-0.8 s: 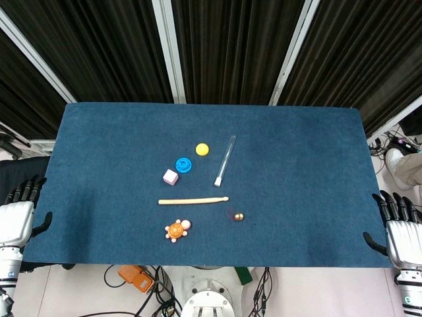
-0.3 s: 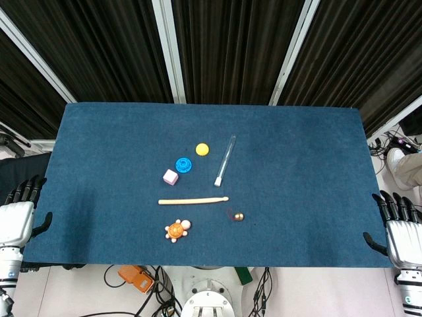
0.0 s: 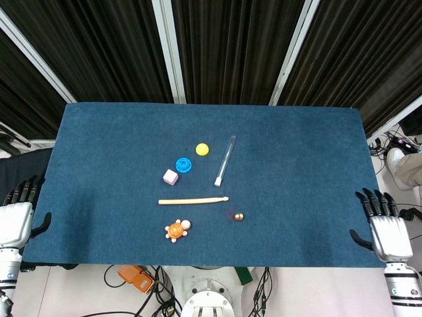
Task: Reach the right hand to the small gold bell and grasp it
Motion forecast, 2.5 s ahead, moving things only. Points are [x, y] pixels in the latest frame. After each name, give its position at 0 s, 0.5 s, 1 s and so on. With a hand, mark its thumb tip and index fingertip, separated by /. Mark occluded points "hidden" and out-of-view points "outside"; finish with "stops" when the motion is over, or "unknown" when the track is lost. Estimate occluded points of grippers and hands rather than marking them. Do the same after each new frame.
right robot hand: [351, 230]/[357, 192] [293, 232]/[281, 201] [263, 226]/[253, 205] [244, 222]/[236, 208] [240, 220]/[236, 209] [238, 218]/[234, 208]

